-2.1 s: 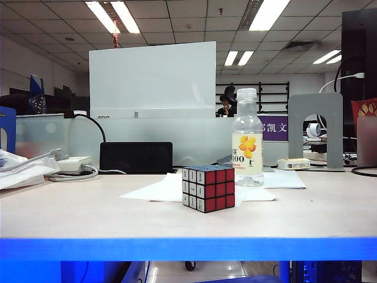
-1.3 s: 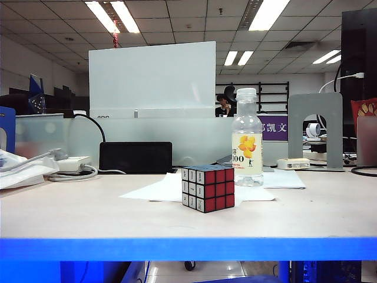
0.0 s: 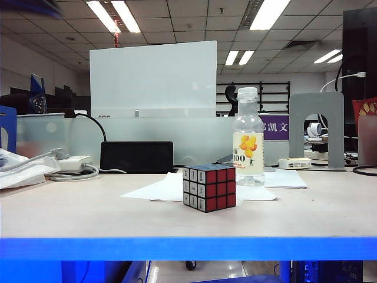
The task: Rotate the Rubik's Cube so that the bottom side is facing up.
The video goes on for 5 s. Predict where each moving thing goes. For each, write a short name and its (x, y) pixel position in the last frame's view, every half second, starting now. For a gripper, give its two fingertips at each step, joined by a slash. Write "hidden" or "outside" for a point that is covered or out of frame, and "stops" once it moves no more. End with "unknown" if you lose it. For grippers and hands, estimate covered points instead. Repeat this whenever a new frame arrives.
Rubik's Cube: (208, 188) (208, 188) (208, 188) (208, 188) (208, 188) (208, 188) (208, 188) (215, 180) (252, 136) (283, 60) hidden
robot's left gripper: (54, 10)/(58, 7) (152, 102)/(179, 85) (173, 138)/(209, 123) (181, 151)/(216, 141) (196, 160)/(232, 152) (181, 191)/(218, 188) (193, 194)/(228, 193) (203, 195)/(225, 195) (260, 160)/(282, 138) (295, 59)/(300, 21) outside

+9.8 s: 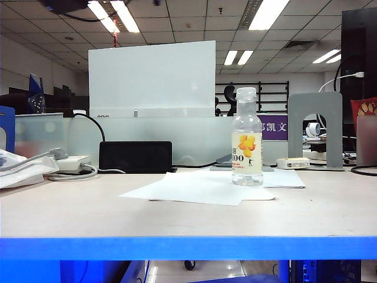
Rubik's Cube: hidden (262, 21) (254, 92) (256, 139) (262, 176) (261, 185) (257, 186) stops
robot's right gripper: outside (249, 1)/(271, 21) (231, 78)/(254, 91) (241, 137)/(266, 147) (245, 176)/(270, 182) (240, 184)/(267, 190) (212, 164)/(244, 172) (223, 6)/(236, 10) outside stops

